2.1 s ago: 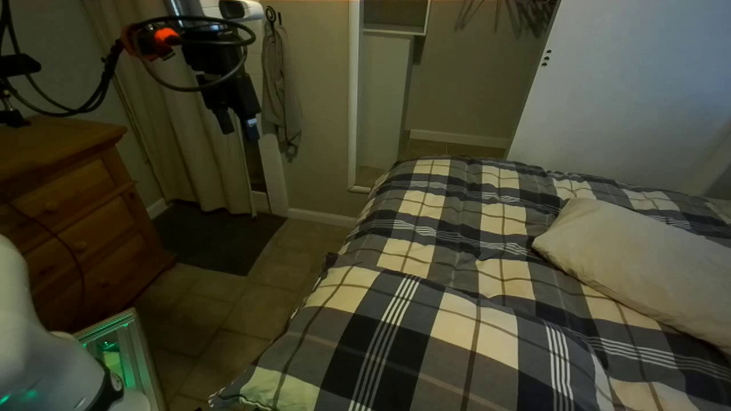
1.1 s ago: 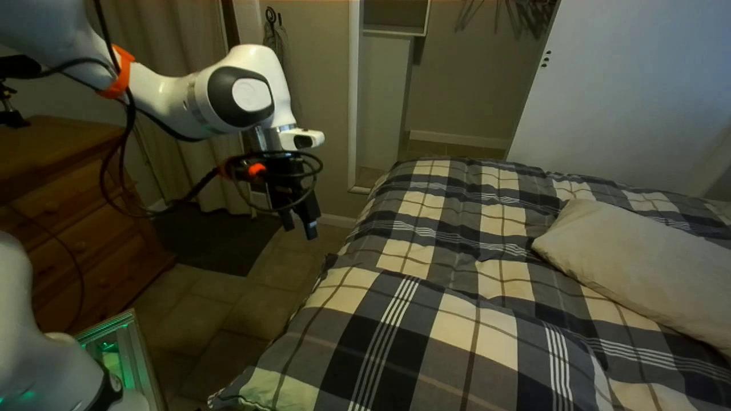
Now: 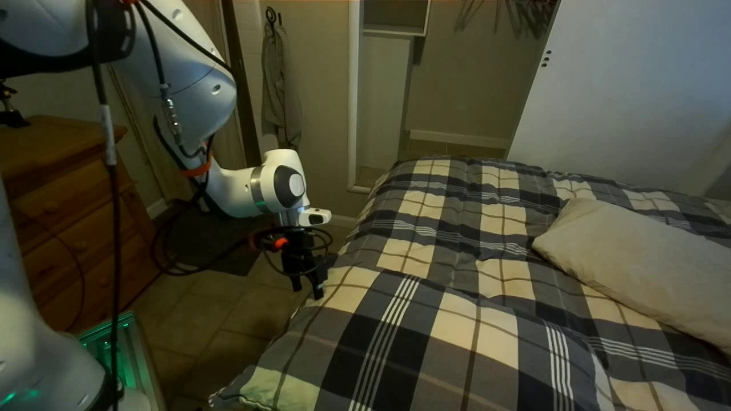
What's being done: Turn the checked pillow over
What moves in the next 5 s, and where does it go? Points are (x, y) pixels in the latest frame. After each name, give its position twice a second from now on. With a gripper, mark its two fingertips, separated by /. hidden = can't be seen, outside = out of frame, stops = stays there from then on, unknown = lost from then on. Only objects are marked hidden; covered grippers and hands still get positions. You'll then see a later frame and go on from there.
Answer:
checked pillow: (425, 363) (425, 363) (424, 364) (423, 364) (424, 363) (427, 360) (415, 346) (377, 320) (335, 280) (295, 242) (296, 247)
gripper: (320, 297)/(300, 290) (321, 305)/(302, 299) (323, 312)/(304, 308) (324, 316)/(313, 315) (323, 316)/(320, 316) (321, 302)/(319, 301) (321, 270)/(318, 269) (314, 222)/(312, 222) (294, 162)/(292, 162) (273, 124)/(270, 124) (274, 133)/(272, 133)

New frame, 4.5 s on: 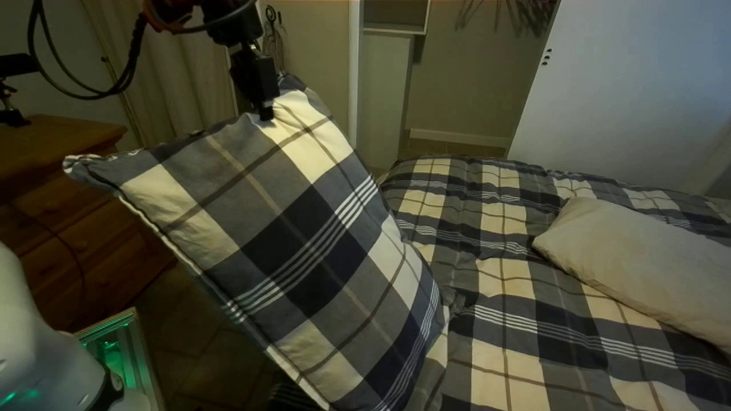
checked pillow: (295, 242) (296, 247) (297, 251) (302, 244) (324, 238) (333, 237) (366, 252) (413, 260) (468, 265) (504, 272) (530, 283)
gripper: (273, 123)/(271, 124) (274, 133)/(272, 133) (280, 136)/(278, 136) (322, 125)/(319, 127) (381, 117)/(377, 119) (392, 114)/(388, 116) (412, 130)/(408, 132) (500, 145)/(493, 146) (565, 139)/(556, 142) (594, 145)/(584, 147) (621, 174)/(610, 176)

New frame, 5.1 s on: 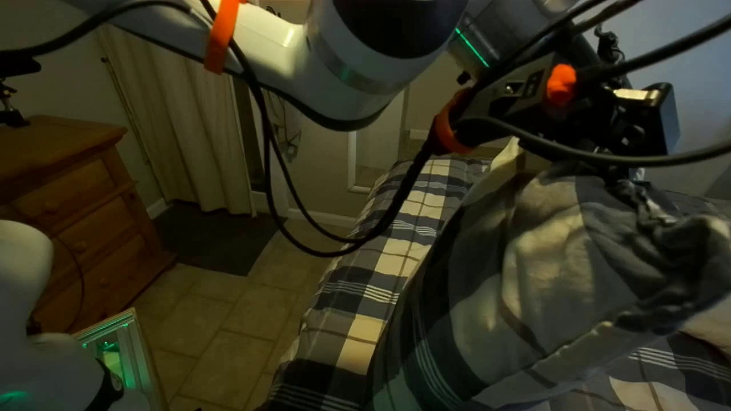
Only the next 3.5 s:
checked pillow: (537, 287) (567, 305) (590, 339) (575, 388) (568, 388) stops
gripper: (638, 180)/(627, 181) (681, 185)/(669, 187) outside/(727, 159) outside outside/(646, 177) (652, 178)/(570, 160) (608, 209)/(542, 181) (603, 212)/(539, 183)

